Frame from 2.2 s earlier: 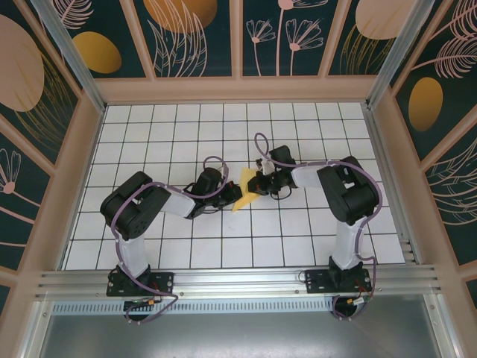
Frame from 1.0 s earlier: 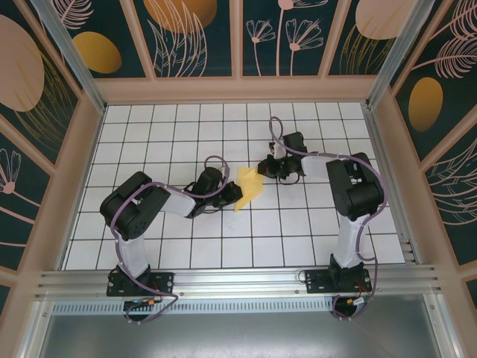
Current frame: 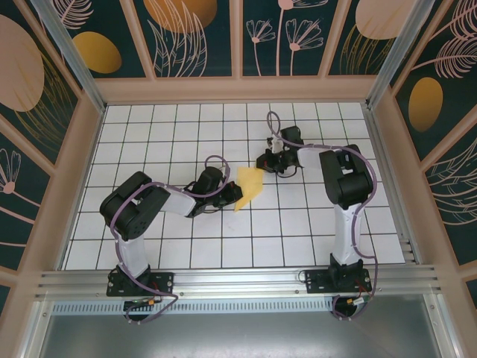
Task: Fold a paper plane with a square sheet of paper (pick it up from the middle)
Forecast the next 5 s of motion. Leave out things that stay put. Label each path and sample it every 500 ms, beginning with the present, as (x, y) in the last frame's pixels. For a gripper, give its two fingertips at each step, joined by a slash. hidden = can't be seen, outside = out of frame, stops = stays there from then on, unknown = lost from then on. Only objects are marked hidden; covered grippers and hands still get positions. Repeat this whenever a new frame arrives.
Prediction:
robot's left gripper: (241, 194)/(241, 193) (241, 194)/(241, 193) (241, 193)/(241, 193) (240, 181)/(244, 180) (241, 186)/(245, 185) (242, 188)/(245, 187) (240, 188)/(244, 187) (236, 190)/(242, 187) (237, 188)/(243, 186) (242, 191)/(244, 190) (241, 192)/(241, 191)
robot's right gripper: (256, 166)/(256, 166) (255, 163)/(255, 164) (248, 182)/(249, 182) (249, 183)/(249, 183) (248, 182)/(249, 183) (248, 178)/(251, 179) (250, 180)/(255, 181) (248, 180)/(254, 182) stops

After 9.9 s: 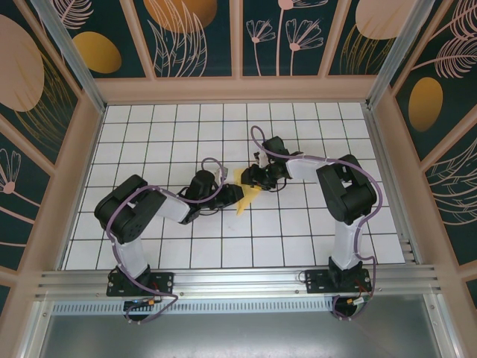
robot's left gripper: (242, 195)/(245, 193) (238, 196)/(242, 194) (238, 196)/(241, 195) (238, 196)/(240, 195) (238, 195)/(239, 195) (239, 191)/(240, 191) (235, 186)/(236, 186) (235, 180)/(236, 180) (226, 187)/(232, 184) (237, 189)/(247, 190) (241, 192)/(246, 193)
robot's right gripper: (243, 183)/(252, 186) (243, 184)/(252, 186) (242, 184)/(251, 186) (245, 186)/(251, 187) (243, 187)/(250, 186) (243, 186)/(250, 185) (242, 186)/(249, 185) (241, 186)/(250, 185) (244, 183)/(253, 184) (254, 166)/(266, 172) (262, 164)/(274, 171)

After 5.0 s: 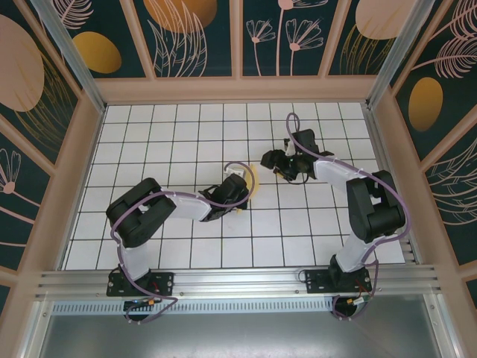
yellow folded paper: (247, 186) (252, 186) (262, 186) (262, 189) (259, 189) (256, 188) stops
robot's right gripper: (262, 163)/(274, 171) (270, 154)/(284, 163) (273, 155)/(285, 168) (259, 173)/(269, 187) (258, 184)/(261, 189) (259, 182)/(262, 186) (252, 179)/(260, 190) (253, 186)/(253, 186) (253, 181)/(258, 189) (256, 175)/(265, 182) (252, 183)/(260, 187)

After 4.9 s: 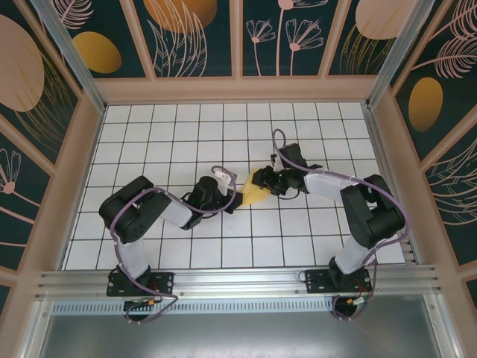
robot's left gripper: (243, 195)/(244, 195) (242, 196)/(243, 196) (242, 195)/(242, 195) (239, 194)/(242, 194) (234, 191)/(237, 190) (240, 195)/(243, 195) stops
robot's right gripper: (253, 182)/(260, 187) (251, 187)/(258, 191) (248, 185)/(255, 189) (246, 185)/(255, 189) (245, 185)/(256, 189) (244, 185)/(256, 190) (244, 185)/(256, 190) (244, 185)/(256, 190) (245, 179)/(256, 184) (245, 185)/(247, 186) (243, 190)/(244, 191)

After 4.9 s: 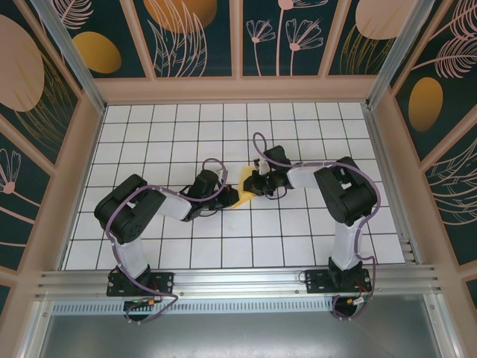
robot's left gripper: (238, 196)/(238, 196) (239, 196)/(240, 195) (239, 200)/(241, 199) (238, 207)/(238, 207) (233, 215)/(234, 214) (239, 200)/(240, 200) (238, 202)/(239, 202) (237, 204)/(237, 204) (236, 204)/(237, 204) (233, 211)/(234, 211) (235, 207)/(235, 206)
robot's right gripper: (243, 190)/(244, 190) (243, 190)/(244, 191) (242, 190)/(243, 191) (242, 191)/(243, 191) (241, 191)/(242, 191) (241, 191)/(242, 191) (241, 190)/(242, 190) (240, 195)/(241, 195) (237, 197)/(237, 197) stops

